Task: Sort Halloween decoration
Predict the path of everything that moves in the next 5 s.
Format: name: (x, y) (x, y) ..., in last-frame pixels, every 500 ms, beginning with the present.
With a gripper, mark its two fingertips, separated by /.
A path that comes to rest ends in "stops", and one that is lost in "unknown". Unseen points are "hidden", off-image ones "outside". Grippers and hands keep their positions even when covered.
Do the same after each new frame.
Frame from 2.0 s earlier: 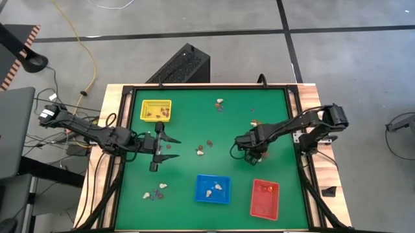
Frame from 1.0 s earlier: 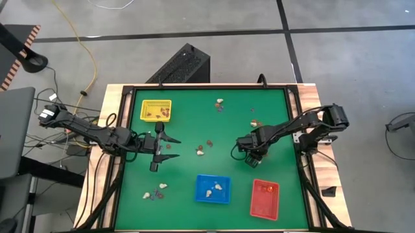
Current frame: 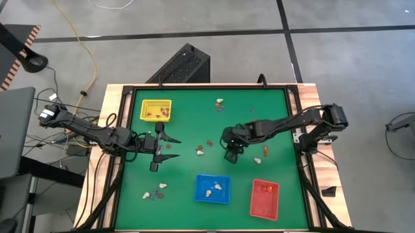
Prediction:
robot's left gripper: (180, 143)/(179, 155) (181, 141)/(180, 152) (180, 141)/(180, 152) (183, 143)/(182, 154) (196, 136)/(197, 145) (211, 136)/(212, 145) (208, 136)/(208, 144) (204, 141)/(203, 149) stops
robot's right gripper: (225, 151)/(227, 146) (213, 185)/(212, 179) (214, 192)/(213, 185) (217, 178)/(216, 169) (214, 168)/(213, 159) (222, 166)/(221, 157) stops

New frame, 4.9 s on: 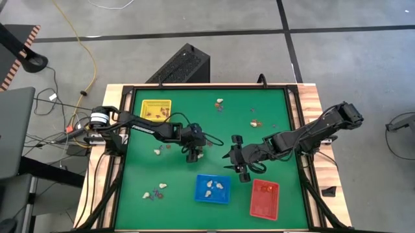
orange pumpkin figure: (200, 148) (200, 148) (200, 148) hidden hidden hidden (229, 186) (257, 197) (263, 194) stops
robot's left gripper: (203, 142)/(203, 151) (202, 143)/(201, 152) (202, 144)/(202, 152) (202, 148)/(201, 154) (200, 148)/(200, 152) (209, 152)/(208, 155) (234, 185)/(232, 190) (265, 198)/(264, 203) (264, 194)/(262, 202) (217, 158)/(216, 166) (180, 139)/(182, 145)
robot's right gripper: (224, 168)/(223, 159) (225, 168)/(223, 159) (225, 168)/(223, 159) (224, 167)/(223, 158) (223, 165)/(222, 156) (223, 165)/(222, 156) (225, 161)/(225, 152) (248, 154)/(247, 145) (249, 151)/(249, 142) (250, 136)/(252, 128) (238, 136)/(240, 130)

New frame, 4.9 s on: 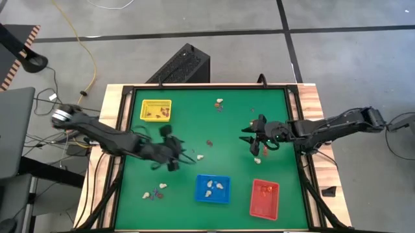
purple bat figure: (211, 144) (211, 144) (211, 144) (211, 144) (211, 144) (212, 143) (212, 142) (207, 143) (188, 131) (164, 110) (162, 109)
robot's left gripper: (184, 142)/(186, 148) (161, 128)/(163, 132) (156, 124)/(158, 129) (156, 124)/(158, 129) (155, 126)/(157, 131) (153, 128)/(155, 133) (153, 128)/(155, 133) (153, 128)/(155, 133) (156, 122)/(158, 127) (158, 127)/(158, 132) (159, 131)/(158, 137)
robot's right gripper: (239, 137)/(241, 131) (231, 140)/(233, 133) (215, 148)/(217, 141) (209, 145)/(211, 139) (210, 144)/(212, 138) (212, 141)/(213, 141) (212, 139)/(212, 139) (209, 145)/(209, 145) (185, 132)/(185, 132) (162, 106)/(162, 105) (162, 105)/(162, 103)

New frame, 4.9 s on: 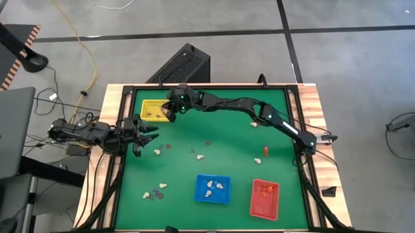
purple bat figure: (193, 151) (193, 151) (193, 151) (193, 151) hidden hidden (193, 151) (193, 151) (193, 151) (182, 138) (171, 124)
robot's left gripper: (158, 129)/(159, 135) (158, 130)/(158, 136) (165, 142)/(163, 148) (183, 147)/(183, 154) (197, 144)/(198, 150) (197, 148)/(197, 154) (197, 148)/(196, 154) (195, 149)/(193, 154) (195, 151)/(195, 151) (178, 118)/(178, 118) (156, 108)/(157, 108)
robot's right gripper: (163, 106)/(163, 105) (164, 106)/(167, 101) (194, 135)/(194, 128) (214, 155)/(214, 148) (222, 159)/(222, 152) (223, 160)/(223, 153) (225, 164)/(225, 157) (226, 167)/(226, 160) (226, 168)/(226, 161) (226, 167)/(226, 160) (224, 161)/(224, 154)

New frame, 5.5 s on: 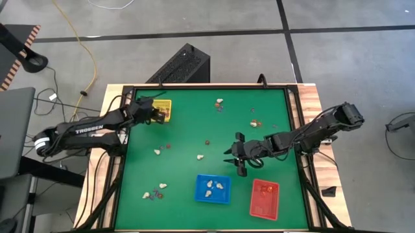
white ghost figure: (163, 186) (163, 186) (163, 186) hidden hidden hidden (182, 192) hidden hidden hidden (204, 184)
robot's left gripper: (156, 108)/(161, 110) (172, 151)/(173, 155) (167, 183)/(167, 188) (166, 180)/(166, 188) (164, 180)/(165, 189) (164, 182)/(164, 187) (168, 183)/(168, 187) (203, 192)/(202, 196) (216, 193)/(214, 198) (210, 179)/(207, 188) (191, 151)/(192, 160)
robot's right gripper: (224, 161)/(224, 154) (224, 171)/(224, 164) (225, 173)/(225, 166) (226, 172)/(225, 165) (226, 172)/(226, 165) (226, 172)/(226, 165) (230, 175)/(229, 168) (230, 175)/(229, 168) (235, 178)/(234, 171) (241, 180)/(241, 173) (250, 155)/(253, 148)

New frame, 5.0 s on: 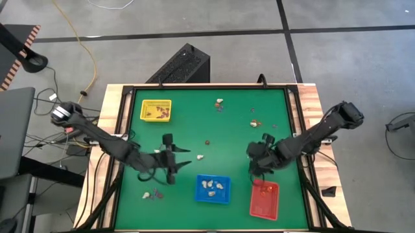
orange pumpkin figure: hidden (265, 150) hidden hidden hidden hidden hidden (261, 207) stops
robot's left gripper: (191, 151)/(192, 160) (186, 143)/(186, 151) (186, 150)/(185, 159) (183, 150)/(182, 158) (169, 145)/(167, 154) stops
robot's right gripper: (250, 155)/(253, 148) (259, 145)/(263, 142) (263, 151)/(271, 148) (262, 149)/(270, 147) (262, 150)/(268, 149) (255, 152)/(260, 151) (253, 185)/(257, 183) (262, 198)/(270, 195) (269, 169)/(278, 166) (260, 147)/(268, 144) (260, 147)/(268, 144)

